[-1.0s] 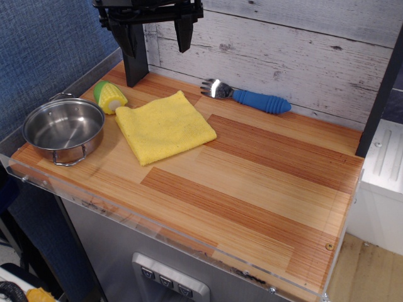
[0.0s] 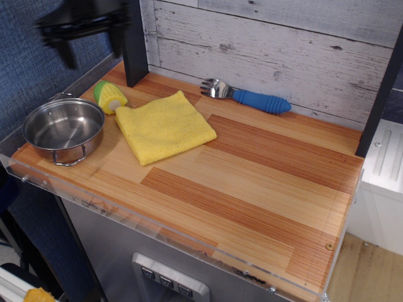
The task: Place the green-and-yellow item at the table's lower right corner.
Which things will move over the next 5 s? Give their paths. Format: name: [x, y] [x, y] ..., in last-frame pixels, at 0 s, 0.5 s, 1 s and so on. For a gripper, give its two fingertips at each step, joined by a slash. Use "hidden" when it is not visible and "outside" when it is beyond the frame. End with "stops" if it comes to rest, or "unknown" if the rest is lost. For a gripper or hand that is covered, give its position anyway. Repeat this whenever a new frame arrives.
green-and-yellow toy corn: [110, 97] [110, 97] [110, 97] [110, 97] [110, 97] [108, 97] [106, 97] [114, 67] [135, 42] [201, 67] [249, 155]
black robot gripper: [73, 70]/[118, 57] [54, 77]/[93, 66] [71, 82]/[109, 72] [80, 90]/[118, 82] [89, 99]/[127, 92] [88, 100]/[122, 93] [88, 100]/[120, 94] [94, 70]/[129, 64] [116, 46]/[153, 40] [179, 67]/[223, 65] [227, 152]/[275, 159]

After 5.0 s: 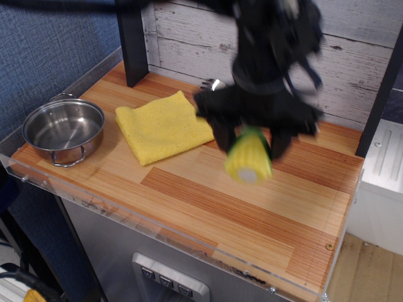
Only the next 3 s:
green-and-yellow toy corn: [249, 155] [257, 205] [263, 240] [274, 238] [266, 237] [268, 237] [270, 237]
black robot gripper: [227, 152]/[275, 159] [237, 198]/[283, 210] [246, 232]/[288, 247] [249, 237]/[298, 253] [236, 233]/[290, 252] [229, 193]/[287, 209] [222, 153]/[285, 167]

